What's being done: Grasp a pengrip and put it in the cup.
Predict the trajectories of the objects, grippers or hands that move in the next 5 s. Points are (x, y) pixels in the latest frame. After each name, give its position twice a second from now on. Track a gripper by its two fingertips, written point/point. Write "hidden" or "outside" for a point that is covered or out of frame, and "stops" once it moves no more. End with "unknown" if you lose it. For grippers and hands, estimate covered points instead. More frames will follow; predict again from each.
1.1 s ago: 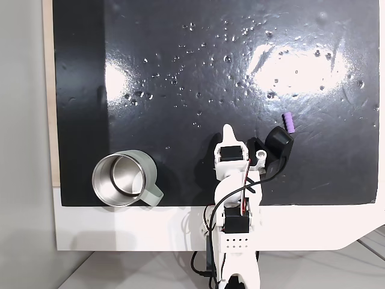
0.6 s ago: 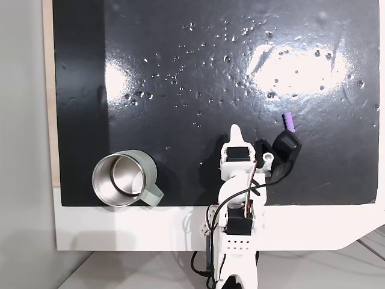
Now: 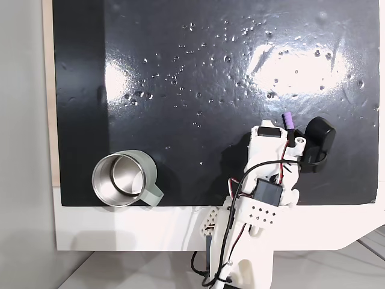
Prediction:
gripper: (269, 125)/(269, 125) (292, 119)/(292, 119) (300, 123)/(300, 123) (295, 134)/(296, 133) (292, 136)/(308, 124) (291, 137)/(309, 128) (290, 131)/(308, 122) (281, 124)/(297, 114) (288, 123)/(299, 117) (288, 127)/(288, 127) (251, 109)/(252, 108)

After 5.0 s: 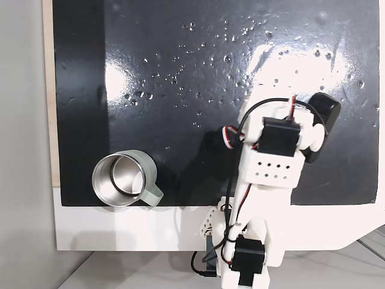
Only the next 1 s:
gripper: (251, 109)/(252, 108) (166, 115)/(166, 114) (125, 155)/(125, 155)

